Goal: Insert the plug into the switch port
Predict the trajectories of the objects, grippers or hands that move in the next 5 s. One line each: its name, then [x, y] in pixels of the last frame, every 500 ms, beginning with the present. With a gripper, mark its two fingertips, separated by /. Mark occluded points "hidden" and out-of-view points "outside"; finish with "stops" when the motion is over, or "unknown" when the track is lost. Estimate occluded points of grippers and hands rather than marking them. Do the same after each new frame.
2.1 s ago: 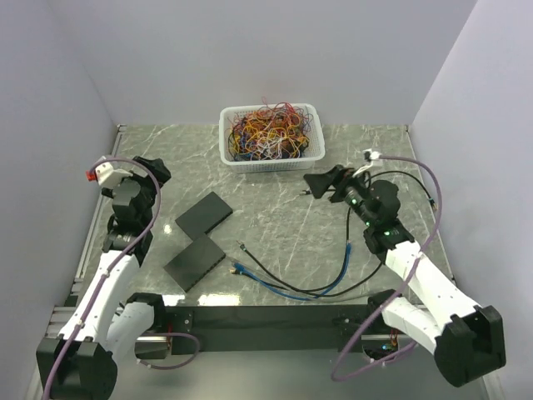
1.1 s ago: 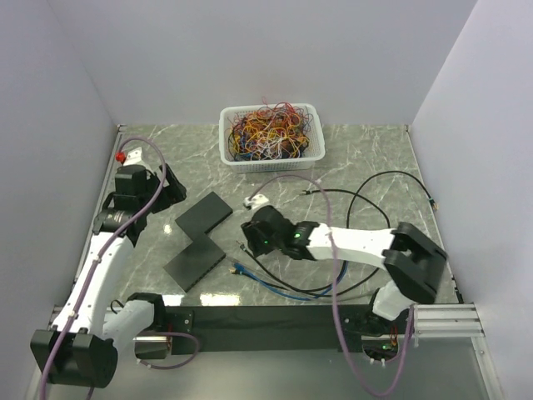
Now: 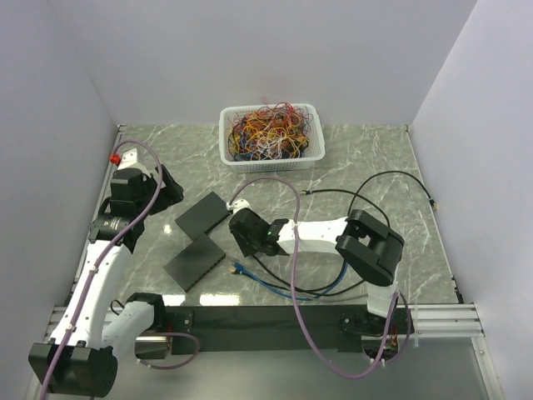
robot's left gripper: [155, 199]/[180, 188] [173, 197]/[193, 187] [240, 209]/[255, 203] [251, 204]/[257, 201] [257, 203]/[259, 202] [249, 194]/[251, 194] [250, 198]/[251, 199] [252, 199]/[253, 200] [252, 199]/[253, 200] [253, 200]/[254, 201] [247, 199]/[255, 203]
robot's right gripper: [243, 248]/[249, 245] [248, 237]/[249, 237] [250, 214]/[250, 214] [253, 216]/[254, 216] [255, 216]/[256, 216] [269, 198]/[275, 194] [253, 221]/[254, 217] [248, 221]/[249, 218] [246, 221]/[246, 218] stops

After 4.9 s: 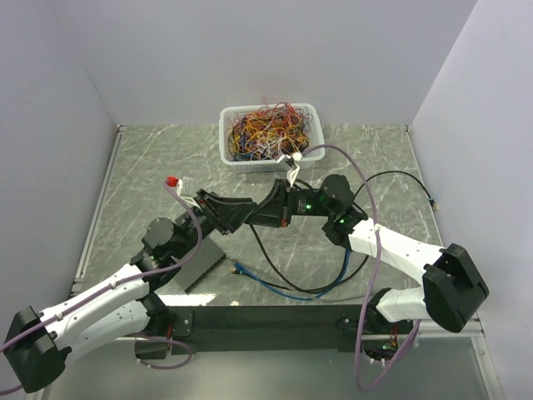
black network switch: [204, 216] [204, 216] [204, 216] [204, 216] [206, 214] [219, 206] [220, 206] [220, 206] [224, 209] stops
robot's left gripper: [251, 199]/[256, 203] [196, 206]/[216, 197] [173, 215]/[194, 199] [167, 232]/[187, 213] [181, 232]/[198, 215] [198, 218]/[214, 204] [183, 212]/[201, 196] [190, 199]/[208, 185] [207, 202]/[224, 189] [202, 208]/[221, 196] [205, 208]/[225, 198]
robot's right gripper: [244, 220]/[244, 219] [249, 222]/[250, 221] [260, 223]/[261, 222] [261, 221]/[263, 221] [261, 222]/[263, 221] [261, 224]/[262, 223] [261, 227]/[263, 227] [263, 226]/[264, 225] [264, 235]/[265, 234] [246, 240]/[248, 238] [240, 239]/[242, 238]

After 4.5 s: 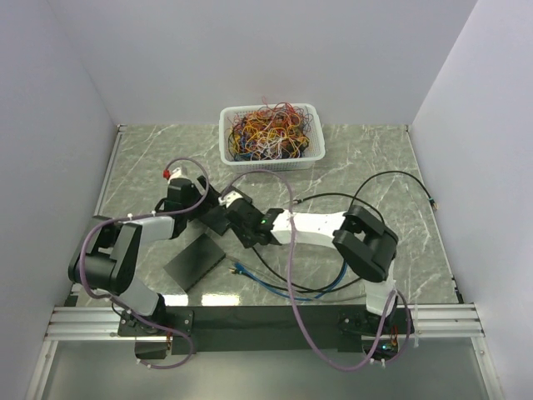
black ethernet cable: [325, 244] [322, 241] [318, 238] [318, 238] [317, 239] [316, 239] [316, 239] [317, 238] stops
robot's left gripper: [202, 208]/[221, 196] [205, 208]/[225, 198] [207, 205]/[226, 196] [208, 204]/[227, 195] [208, 204]/[227, 195] [208, 204]/[227, 194] [209, 203]/[228, 194] [209, 202]/[228, 193] [213, 200]/[232, 193] [216, 198]/[229, 194] [219, 196]/[227, 194]
robot's right gripper: [245, 240]/[247, 239] [240, 239]/[242, 238] [239, 235]/[240, 234] [238, 236]/[239, 235] [236, 238]/[238, 237] [234, 240]/[235, 239] [236, 238]/[237, 237] [240, 232]/[242, 231] stops

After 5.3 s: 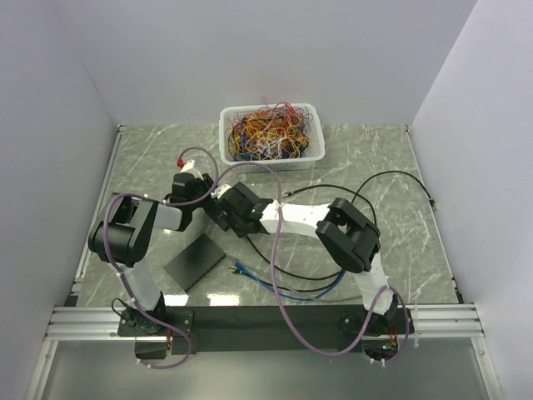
robot's left gripper: [221, 194]/[226, 193] [222, 192]/[226, 191] [220, 199]/[227, 197] [200, 195]/[223, 187] [182, 194]/[206, 188] [171, 213]/[193, 204] [172, 218]/[194, 209] [169, 222]/[190, 211] stops
robot's right gripper: [240, 229]/[241, 228] [238, 228]/[239, 227] [241, 234]/[243, 233] [233, 225]/[244, 218] [255, 210]/[279, 198] [257, 216]/[280, 204] [249, 225]/[264, 215] [235, 267]/[245, 258] [233, 273]/[243, 265] [236, 269]/[244, 263] [244, 273]/[248, 270]

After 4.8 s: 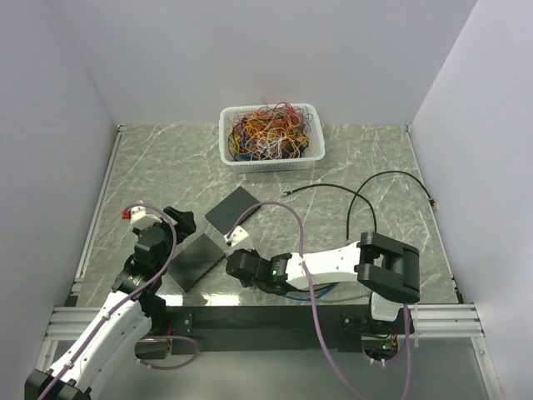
robot's left gripper: [169, 224]/[190, 212] [169, 224]/[190, 212] [178, 222]/[195, 213] [208, 213]/[215, 215] [218, 219]/[221, 224] [227, 225]/[230, 230] [231, 227]/[232, 229] [231, 227]/[233, 230] [231, 224]/[232, 224] [234, 221]/[234, 221] [236, 223]/[236, 223]
robot's right gripper: [241, 272]/[247, 268] [245, 271]/[246, 271] [245, 261]/[246, 261] [241, 262]/[241, 262] [244, 254]/[244, 254] [240, 252]/[240, 252] [240, 249]/[240, 249] [239, 247]/[239, 247] [237, 242]/[239, 240] [240, 234]/[249, 227] [240, 237]/[247, 230]

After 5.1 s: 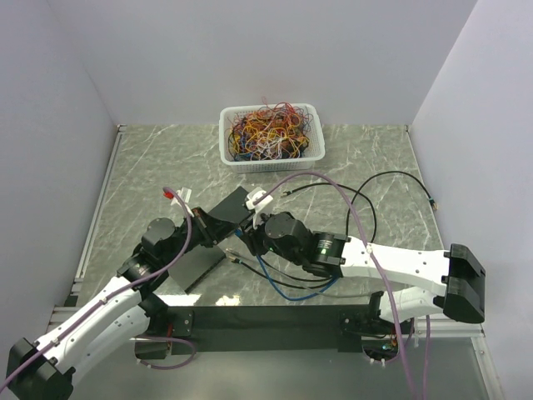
robot's left gripper: [236, 223]/[237, 223] [237, 224]/[237, 224] [237, 224]/[237, 224] [237, 223]/[237, 223] [228, 221]/[240, 219] [207, 200]/[221, 195] [212, 195]/[224, 191] [221, 194]/[231, 191] [225, 195]/[234, 193] stops
robot's right gripper: [239, 236]/[247, 230] [238, 235]/[244, 230] [237, 238]/[242, 233] [238, 236]/[240, 235] [257, 232]/[259, 230] [262, 235]/[264, 234] [250, 230]/[252, 229] stops

